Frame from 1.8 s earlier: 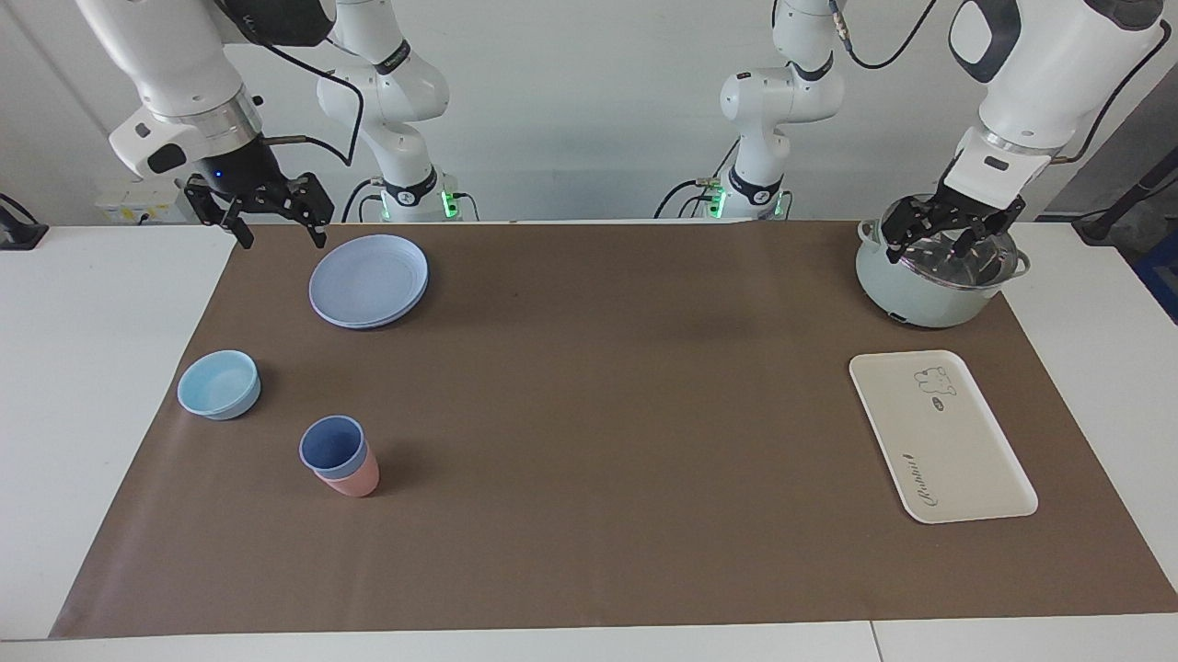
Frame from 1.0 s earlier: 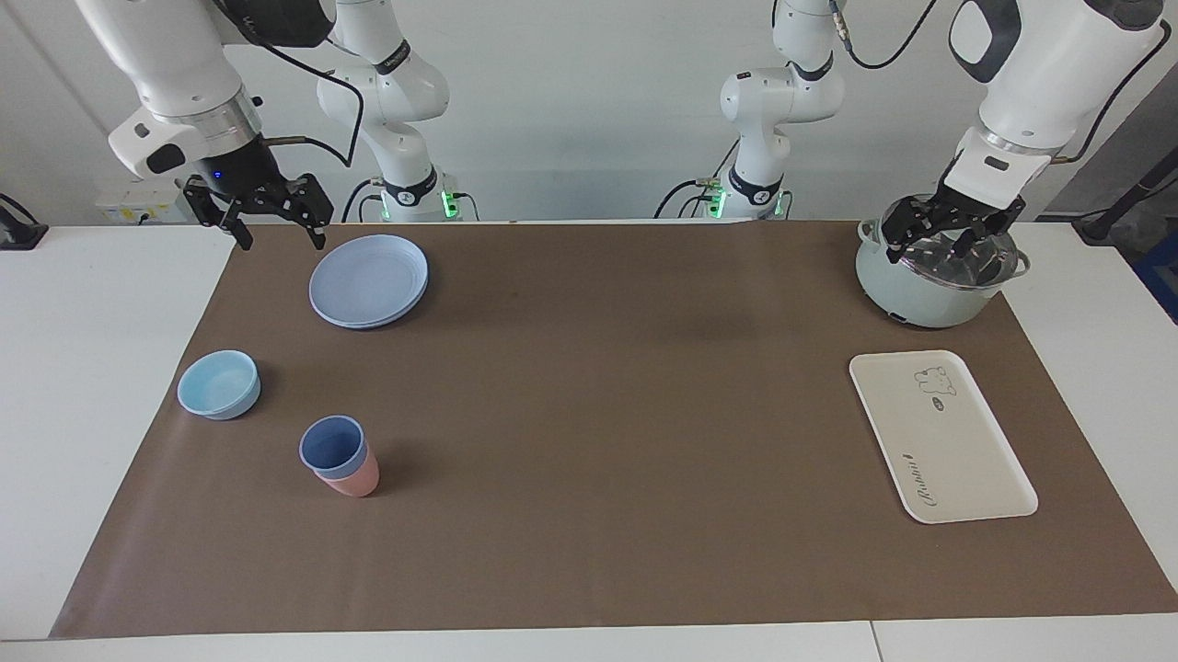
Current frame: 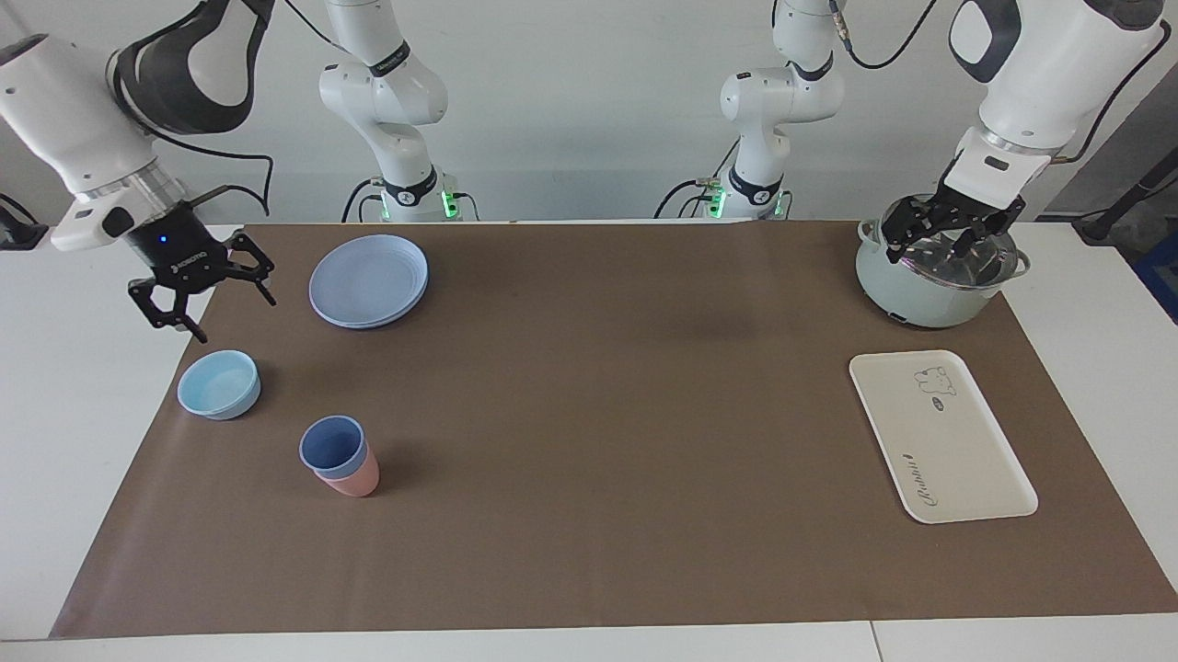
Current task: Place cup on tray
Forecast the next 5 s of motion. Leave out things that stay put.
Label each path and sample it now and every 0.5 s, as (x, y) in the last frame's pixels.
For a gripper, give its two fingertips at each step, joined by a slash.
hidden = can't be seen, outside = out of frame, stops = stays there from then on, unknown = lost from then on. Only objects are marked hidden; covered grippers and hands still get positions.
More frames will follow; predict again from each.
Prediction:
robot's right gripper: (206, 337)/(270, 304) (238, 416)/(290, 373) (268, 438)/(316, 394) (297, 462)/(340, 418) (315, 470)/(358, 425) (317, 473)/(360, 428) (317, 481)/(361, 436) (320, 487)/(366, 443) (330, 488)/(375, 443) (335, 490)/(379, 448) (333, 492)/(374, 453)

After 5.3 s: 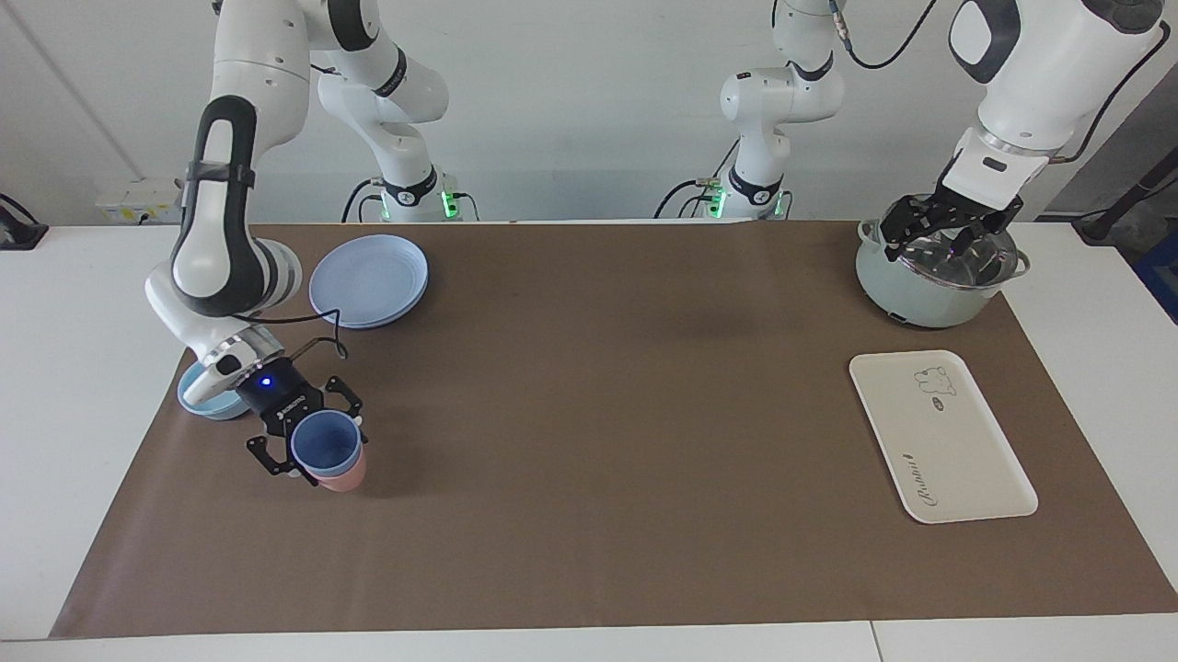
blue cup: (329, 447) (357, 396) (403, 348) (464, 314) (495, 298) (497, 298) (497, 298) (499, 296) (511, 292) (647, 327) (871, 362)
pink cup: (333, 456) (355, 402) (395, 352) (449, 318) (469, 302) (469, 302) (469, 302) (471, 302) (469, 302) (469, 302) (420, 342)
robot's left gripper: (894, 256)/(955, 250) (869, 260)/(932, 257) (806, 288)/(853, 292) (671, 334)/(699, 338) (552, 304)/(588, 314) (512, 288)/(552, 301) (511, 292)/(532, 299) (522, 299)/(527, 301) (535, 298)/(538, 299) (681, 327)/(684, 328) (912, 365)/(915, 365)
robot's right gripper: (321, 484)/(367, 445) (332, 437)/(378, 397) (374, 382)/(415, 342) (441, 343)/(477, 305) (469, 328)/(501, 292) (470, 328)/(501, 292) (470, 328)/(501, 292) (471, 327)/(501, 292) (468, 328)/(499, 292) (467, 328)/(498, 293) (420, 369)/(459, 332)

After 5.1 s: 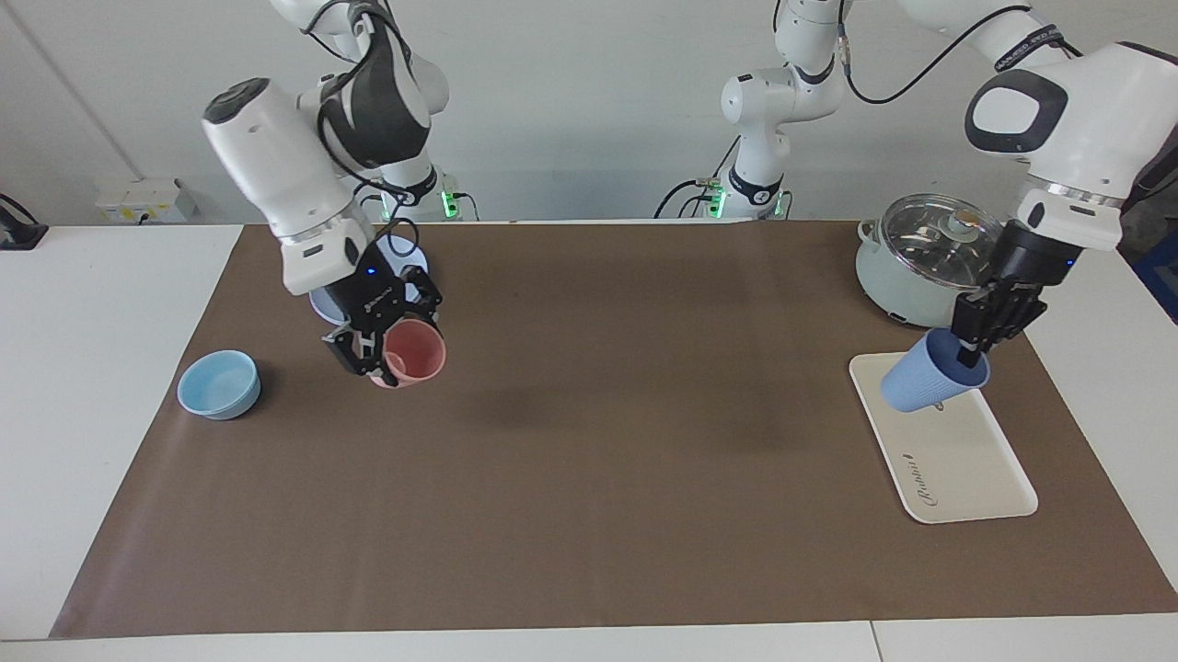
blue cup: (933, 371) (984, 396) (970, 420) (967, 430) stops
pink cup: (407, 353) (344, 416) (333, 456) (329, 463) stops
robot's left gripper: (969, 364)/(972, 364) (1013, 389)/(1017, 389) (996, 412)/(1000, 411) (1001, 420)/(1008, 416) (1018, 399)/(1046, 388) (963, 335)/(1019, 330) (900, 230)/(964, 227) (887, 260)/(947, 256) (887, 262)/(947, 256) (886, 252)/(943, 244) (889, 251)/(946, 243)
robot's right gripper: (394, 385)/(435, 345) (335, 449)/(378, 405) (322, 483)/(364, 440) (319, 486)/(358, 445) (320, 485)/(359, 444) (318, 487)/(357, 447) (312, 489)/(358, 442) (313, 484)/(358, 436) (287, 458)/(338, 407) (266, 396)/(321, 348) (290, 364)/(355, 338)

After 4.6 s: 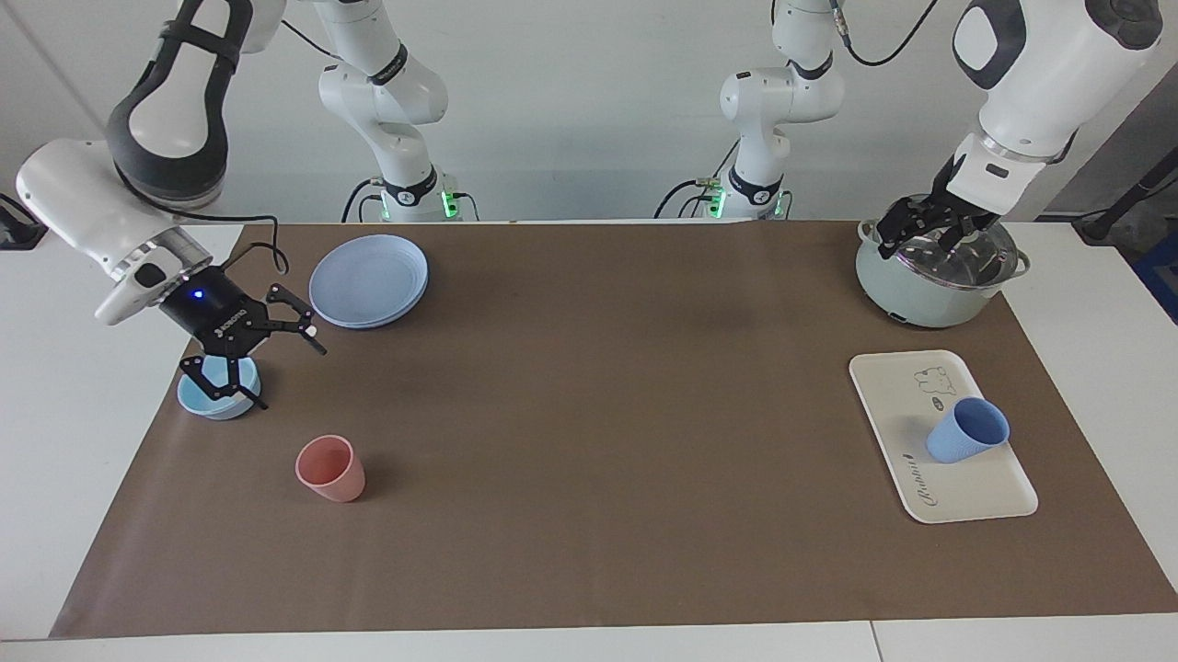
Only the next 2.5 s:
robot's right gripper: (266, 382)/(325, 340) (289, 345)/(355, 326) (258, 255)/(327, 248) (252, 246)/(321, 241) (233, 234)/(304, 232) (235, 232)/(306, 230)

